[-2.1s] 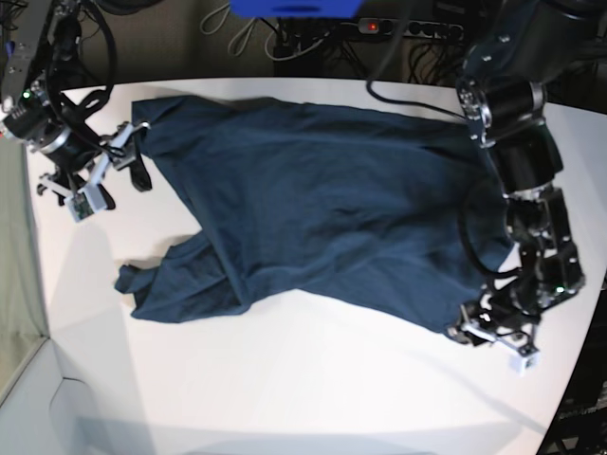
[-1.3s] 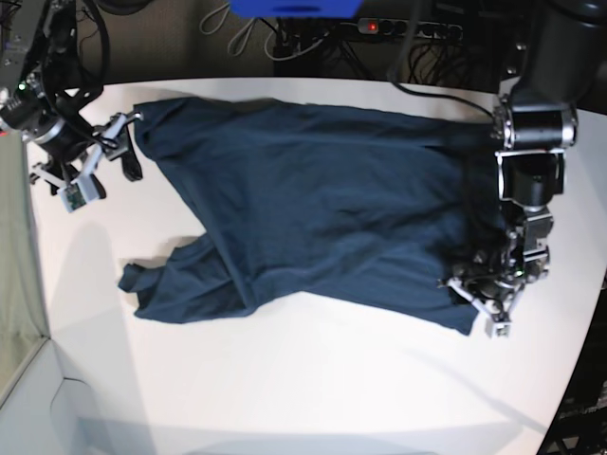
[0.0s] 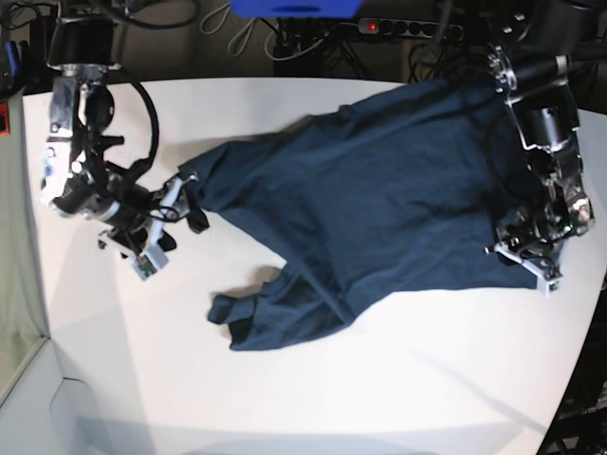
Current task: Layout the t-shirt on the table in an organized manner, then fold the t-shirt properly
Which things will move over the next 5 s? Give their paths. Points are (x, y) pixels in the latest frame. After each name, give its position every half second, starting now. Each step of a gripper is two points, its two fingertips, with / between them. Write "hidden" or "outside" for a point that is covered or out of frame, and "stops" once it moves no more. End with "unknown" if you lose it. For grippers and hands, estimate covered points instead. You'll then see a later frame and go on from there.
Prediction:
dark blue t-shirt: (391, 201) (391, 201) (392, 194) (390, 190) (389, 189) (393, 186) (402, 180) (398, 180) (394, 179) (393, 179) (380, 181)
robot's right gripper: (205, 229)/(178, 247) (245, 241)/(220, 257) (246, 131)/(227, 158) (232, 100)/(216, 135) (245, 229)/(219, 253) (293, 168)/(272, 193) (296, 139)/(294, 142) (274, 133)/(259, 163) (243, 245)/(221, 262) (273, 229)/(253, 243) (264, 247)/(263, 248)

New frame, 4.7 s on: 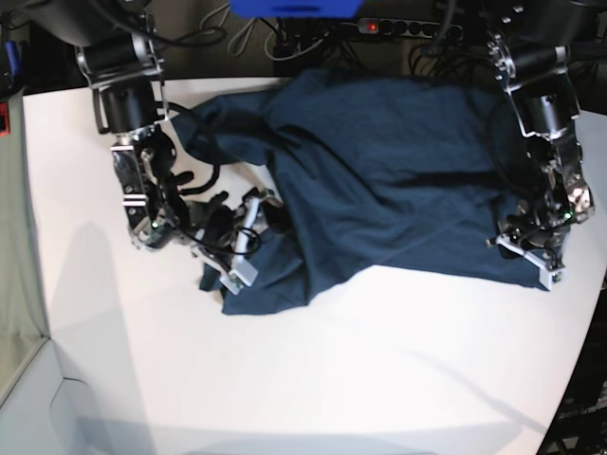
dark blue t-shirt: (393, 179) (372, 182) (358, 180) (357, 176) (356, 171) (355, 167) (355, 167) (355, 167) (355, 167) (355, 167) (349, 173)
robot's right gripper: (286, 227)/(266, 240) (219, 282)/(218, 283) (174, 269)/(172, 271) (182, 181)/(180, 183) (165, 137)/(164, 139) (166, 100)/(164, 105) (115, 139)/(98, 171) (142, 262)/(114, 279) (195, 233)/(168, 247) (212, 221)/(196, 229) (192, 289)/(190, 291)

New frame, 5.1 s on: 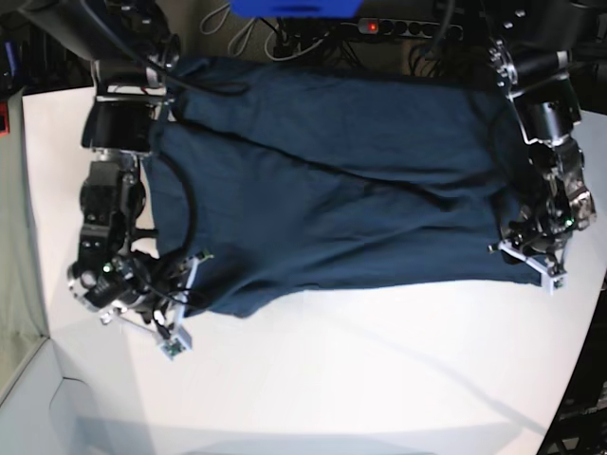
dark blue t-shirt: (343, 178) (319, 187) (313, 190) (313, 191) (312, 192) (316, 188) (316, 188) (316, 188) (320, 200) (324, 199) (331, 198)
robot's left gripper: (522, 255)/(504, 260) (524, 315)/(505, 321) (493, 260)/(476, 265) (489, 290)/(480, 292) (518, 294)/(510, 295) (521, 297)/(512, 299) (543, 299)/(536, 303) (477, 288)/(476, 288) (484, 275)/(484, 275) (506, 274)/(505, 274) (513, 286)/(513, 286)
robot's right gripper: (183, 301)/(181, 303) (183, 380)/(180, 381) (179, 349)/(177, 350) (171, 337)/(169, 338) (144, 325)/(141, 326) (178, 350)/(159, 360) (146, 315)/(120, 330) (144, 258)/(143, 258) (160, 221)/(159, 221) (151, 199)/(150, 200) (151, 218)/(150, 218)

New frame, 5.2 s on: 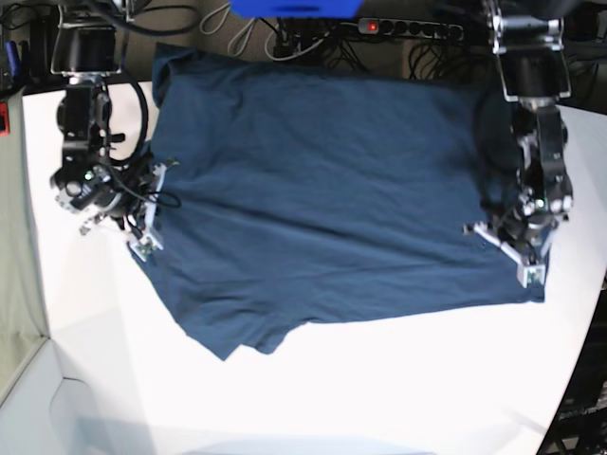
dark blue t-shirt: (334, 198) (341, 204) (350, 215) (354, 220) (362, 222) (368, 224) (368, 224) (368, 224) (366, 223) (362, 220) (361, 216)
robot's left gripper: (499, 246)/(499, 246) (494, 211)/(494, 211) (503, 275)/(503, 275) (489, 329)/(489, 329) (509, 218)/(509, 218) (524, 225)/(523, 225) stops
robot's right gripper: (156, 214)/(155, 214) (147, 226)/(147, 227) (137, 260)/(136, 261) (111, 252)/(110, 253) (130, 171)/(109, 182) (177, 110)/(152, 121) (227, 112)/(202, 126) (233, 98)/(209, 112) (225, 98)/(222, 99) (221, 78)/(219, 80) (232, 120)/(229, 121)

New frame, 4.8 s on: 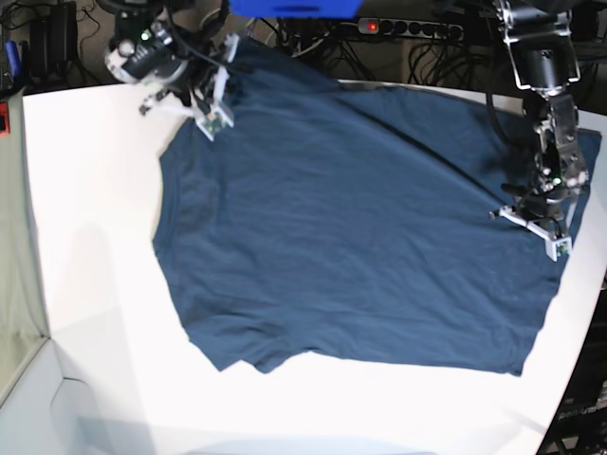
dark blue t-shirt: (362, 218) (358, 213) (355, 209) (357, 211) (358, 211) (355, 212) (353, 231) (347, 255) stops
robot's left gripper: (521, 225)/(520, 225) (520, 225)/(520, 225) (519, 225)/(519, 225) (516, 218)/(516, 218) (512, 207)/(512, 207) (524, 190)/(524, 190) (518, 192)/(518, 192) (508, 226)/(508, 226) (499, 220)/(499, 220) (509, 214)/(509, 214) (512, 209)/(511, 209)
robot's right gripper: (227, 99)/(225, 101) (212, 81)/(210, 83) (196, 56)/(189, 58) (165, 69)/(139, 77) (192, 128)/(190, 129) (193, 155)/(192, 156) (165, 206)/(164, 206) (131, 239)/(130, 240) (141, 177)/(128, 182) (232, 104)/(203, 119) (240, 100)/(212, 115)

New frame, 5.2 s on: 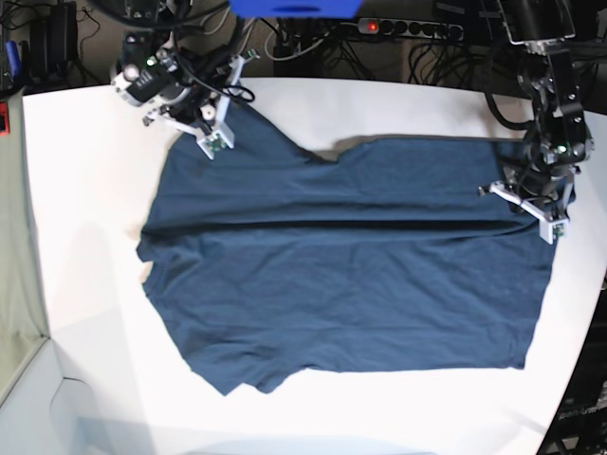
dark blue t-shirt: (347, 253) (349, 256) (353, 263) (354, 264) (354, 263) (354, 263) (354, 263) (353, 261) (351, 258) (345, 249) (345, 248)
robot's left gripper: (512, 209)/(511, 209) (512, 209)/(512, 209) (515, 210)/(515, 210) (515, 207)/(515, 207) (515, 211)/(515, 211) (514, 211)/(514, 211) (514, 211)/(514, 211) (513, 203)/(512, 203) (509, 199)/(509, 199) (512, 201)/(512, 201) (528, 206)/(528, 206)
robot's right gripper: (236, 102)/(221, 110) (222, 138)/(220, 139) (211, 231)/(209, 232) (218, 234)/(198, 246) (220, 190)/(192, 206) (237, 187)/(209, 202) (236, 188)/(223, 196) (226, 199)/(224, 200) (203, 179)/(201, 180) (275, 107)/(273, 108) (259, 81)/(240, 98)

